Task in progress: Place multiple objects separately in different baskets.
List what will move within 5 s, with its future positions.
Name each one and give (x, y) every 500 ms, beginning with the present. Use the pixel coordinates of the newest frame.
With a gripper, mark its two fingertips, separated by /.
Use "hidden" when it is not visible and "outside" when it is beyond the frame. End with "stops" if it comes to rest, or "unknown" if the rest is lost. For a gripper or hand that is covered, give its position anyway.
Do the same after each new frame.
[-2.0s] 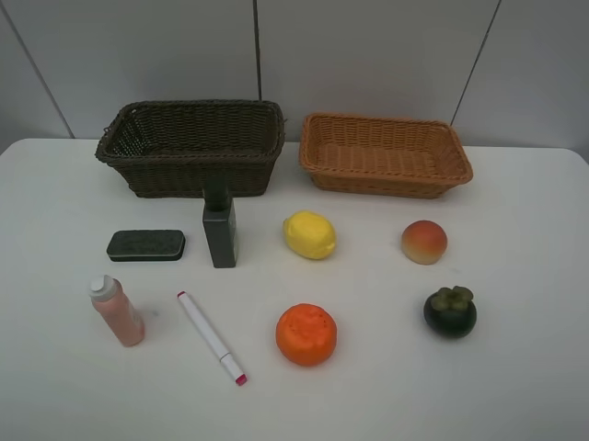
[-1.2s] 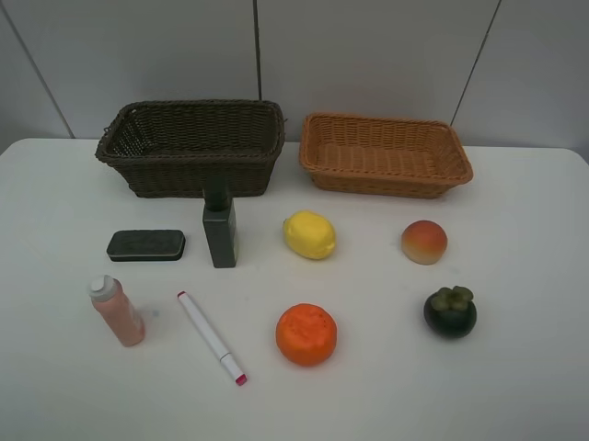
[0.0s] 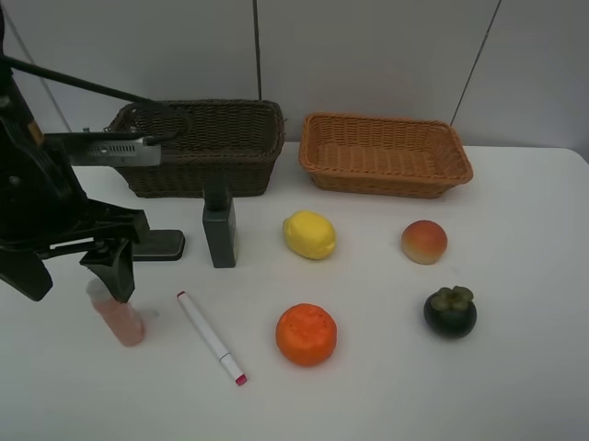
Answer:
pink bottle with white cap: (118, 311) (118, 311) (118, 311) (118, 311) (122, 281) (134, 154) (165, 106) (205, 135) (225, 150) stops
left gripper: (38, 300)/(124, 301) (47, 305)/(129, 305) (72, 315)/(147, 314) (84, 321)/(148, 320) (105, 291)/(135, 290) (118, 160)/(147, 160) (141, 92)/(173, 88) (155, 73)/(199, 61) (158, 100)/(214, 88) (152, 172)/(219, 169) (172, 207)/(236, 211)

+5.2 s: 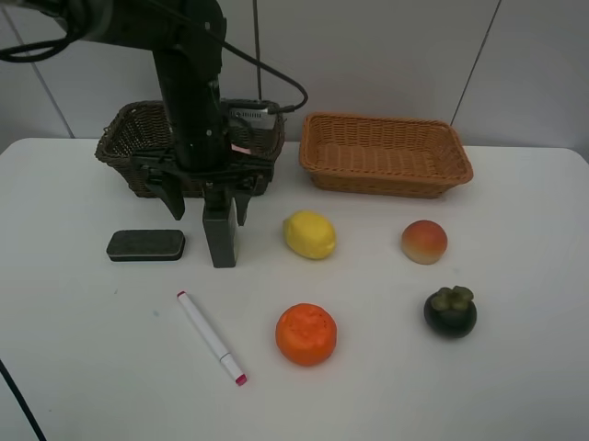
dark green rectangular bottle: (219, 228) (201, 175) (184, 123) (166, 70) (160, 115) (189, 129) (203, 142) hidden (203, 142) stops
left gripper: (179, 219)/(241, 225) (168, 167)/(220, 173) (158, 116)/(199, 120) (148, 65)/(178, 67) (133, 107)/(173, 110) (124, 95)/(173, 103) (210, 108)/(230, 133) (181, 234)/(182, 255) (162, 237)/(161, 259) stops

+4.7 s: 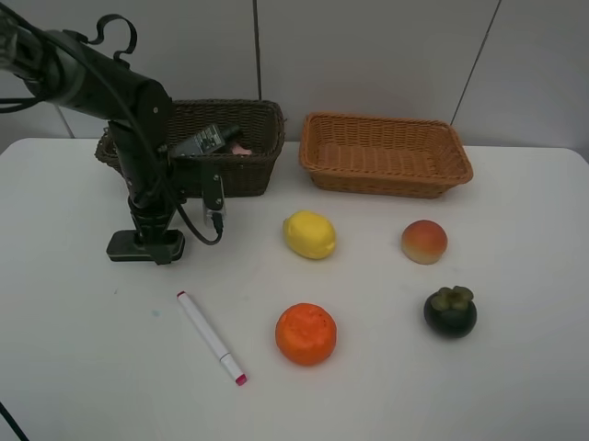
black board eraser: (145, 245) (144, 245) (143, 244) (160, 185) (177, 126) hidden hidden hidden hidden hidden hidden
left gripper: (160, 236)/(163, 264) (158, 236)/(162, 262) (156, 235)/(161, 260) (167, 175)/(178, 194) (177, 115)/(196, 128) (170, 106)/(204, 110) (162, 125)/(209, 128) (239, 160)/(264, 178) (268, 231)/(272, 255) (238, 291)/(230, 314) (216, 334)/(194, 355)

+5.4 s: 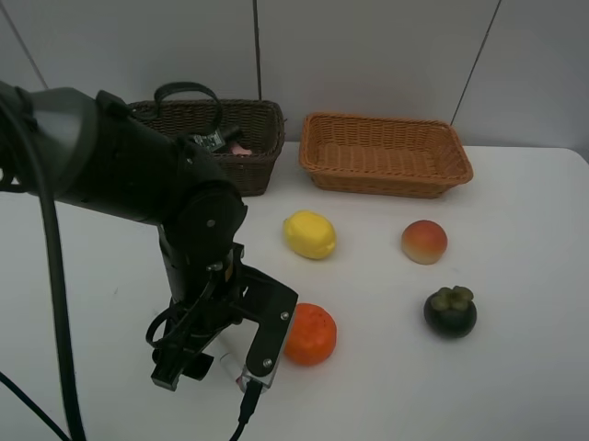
white marker with pink ends: (212, 338) (212, 338) (212, 338) (213, 335) (217, 326) (225, 262) (207, 140) (172, 101) (182, 150) stops
left gripper: (199, 369)/(166, 387) (197, 364)/(166, 378) (196, 354)/(167, 368) (198, 344)/(168, 362) (200, 334)/(175, 360) (204, 276)/(189, 306) (190, 167)/(192, 188) (165, 109)/(190, 102) (145, 105)/(166, 93) (76, 102)/(95, 102) (18, 99)/(35, 108)

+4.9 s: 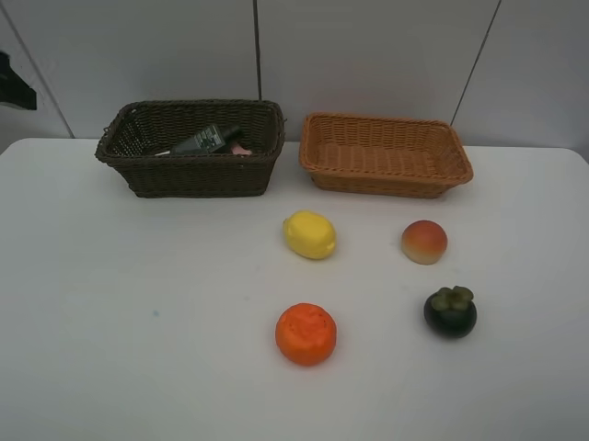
right gripper: outside outside outside outside outside outside outside (559, 272)/(587, 270) (471, 303)/(543, 299) (430, 316)/(499, 312) (413, 324)/(479, 320)

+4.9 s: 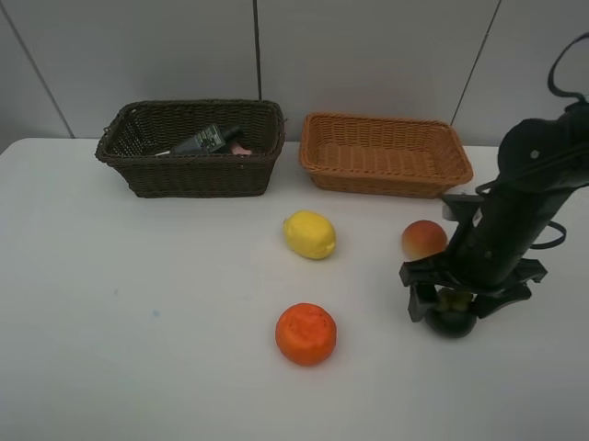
dark mangosteen: (450, 312) (450, 312) (455, 320) (446, 202) (435, 148) (421, 144) (422, 144) (426, 144) stops
right gripper: (414, 321)/(480, 317) (411, 334)/(475, 330) (429, 348)/(480, 344) (421, 227)/(469, 222) (413, 170)/(461, 167) (406, 165)/(455, 163) (404, 188)/(456, 187) (403, 218)/(458, 217) (404, 235)/(456, 232) (405, 256)/(453, 251) (412, 256)/(456, 251)

